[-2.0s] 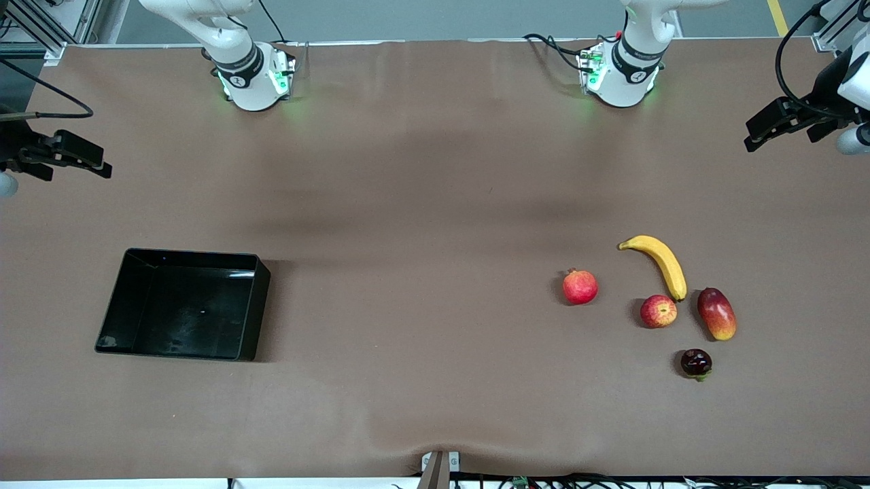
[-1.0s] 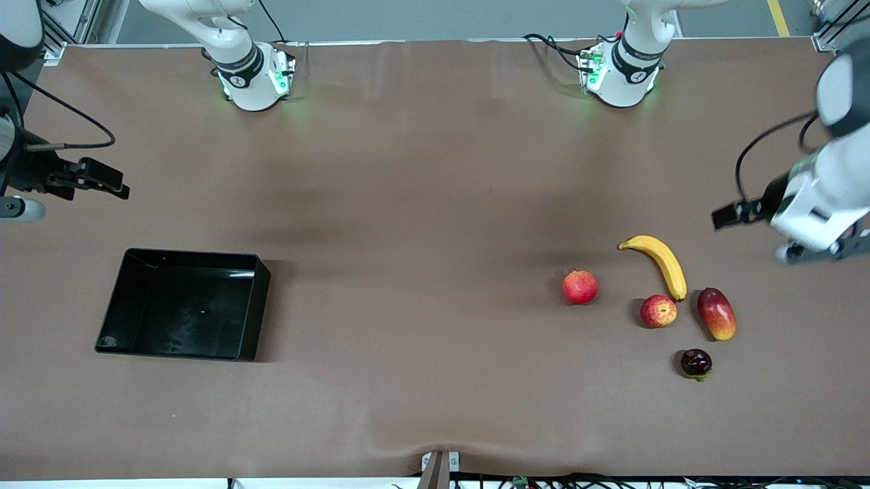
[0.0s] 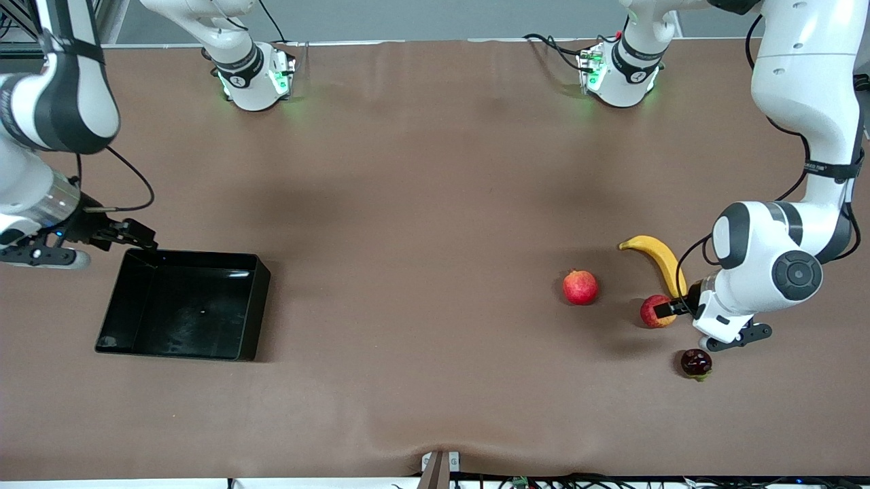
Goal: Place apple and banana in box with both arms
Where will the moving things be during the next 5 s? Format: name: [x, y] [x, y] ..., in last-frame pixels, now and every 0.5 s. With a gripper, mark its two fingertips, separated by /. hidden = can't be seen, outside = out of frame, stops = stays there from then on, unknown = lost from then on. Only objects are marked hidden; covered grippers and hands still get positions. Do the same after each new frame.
black box: [183, 304] [183, 304] [183, 304] [183, 304] [183, 304] [179, 301] [178, 299] [261, 297] [344, 296] [417, 293] [446, 285]
red-yellow apple: [658, 311] [658, 311] [658, 311] [658, 311] [685, 319] [690, 299] [694, 279] [659, 254] [625, 230] [591, 211] [559, 223]
robot's left gripper: [659, 312]/[696, 302] [651, 314]/[685, 303] [646, 315]/[680, 305] [648, 318]/[674, 310] [671, 323]/[700, 314] [676, 305]/[709, 297] [673, 278]/[709, 271] [655, 241]/[692, 233] [623, 212]/[660, 202] [567, 210]/[601, 199] [528, 230]/[557, 218]
robot's right gripper: [110, 246]/[153, 248] [109, 264]/[149, 267] [96, 293]/[137, 290] [102, 298]/[141, 293] [124, 299]/[136, 297] [122, 302]/[124, 302] [110, 309]/[112, 309] [186, 320]/[188, 320] [263, 312]/[265, 312] [354, 281]/[356, 281] [395, 266]/[397, 266]

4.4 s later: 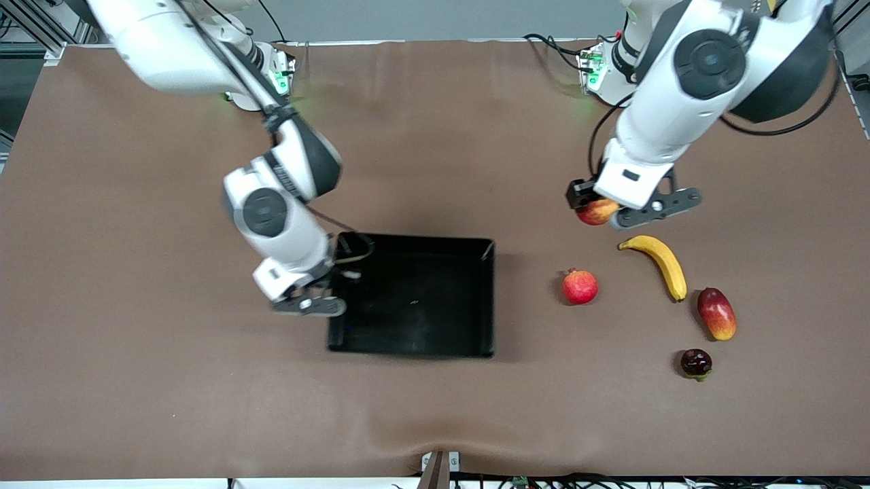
black box: [412, 295] [441, 287] [469, 279] [481, 276] stops
red-yellow apple: [597, 209] [565, 221] [533, 233] [515, 242] [509, 247] stops
robot's left gripper: [577, 209]/[612, 198] [532, 227]/[562, 216] [508, 236]/[534, 223] [502, 251]/[525, 237] [497, 254]/[520, 240] [493, 265]/[523, 247] [535, 271]/[570, 248] [620, 272]/[651, 247] [645, 273]/[674, 250] [650, 266]/[677, 247] [654, 265]/[667, 256]
robot's right gripper: [340, 289]/[341, 289] [390, 267]/[391, 267] [406, 269]/[408, 269] [401, 276]/[420, 274] [392, 279]/[430, 275] [372, 292]/[413, 290] [312, 325]/[354, 321] [267, 348]/[310, 340] [222, 351]/[263, 338] [193, 320]/[233, 308] [153, 288]/[194, 276]

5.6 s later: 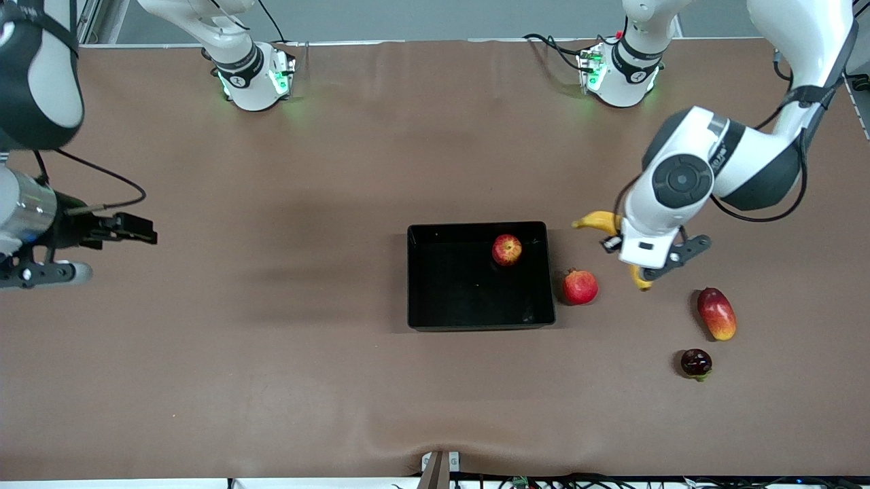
yellow banana: [620, 244] [546, 247] [473, 250] [458, 259] [452, 266] stops
robot's left gripper: [619, 245]/[634, 235] [516, 233]/[532, 226] [473, 247]/[489, 242] [457, 257]/[472, 252] [450, 264]/[464, 260] [442, 277]/[471, 268] [514, 295]/[556, 276] [637, 265]/[687, 247] [708, 216]/[767, 205] [731, 165]/[788, 159] [736, 154]/[793, 148]
robot's right gripper: [103, 244]/[153, 239] [66, 211]/[119, 208] [64, 195]/[117, 192] [63, 187]/[116, 184] [57, 179]/[110, 177] [55, 172]/[109, 170] [46, 177]/[101, 176] [48, 177]/[103, 175] [51, 171]/[107, 168] [62, 168]/[116, 164] [61, 167]/[115, 163]

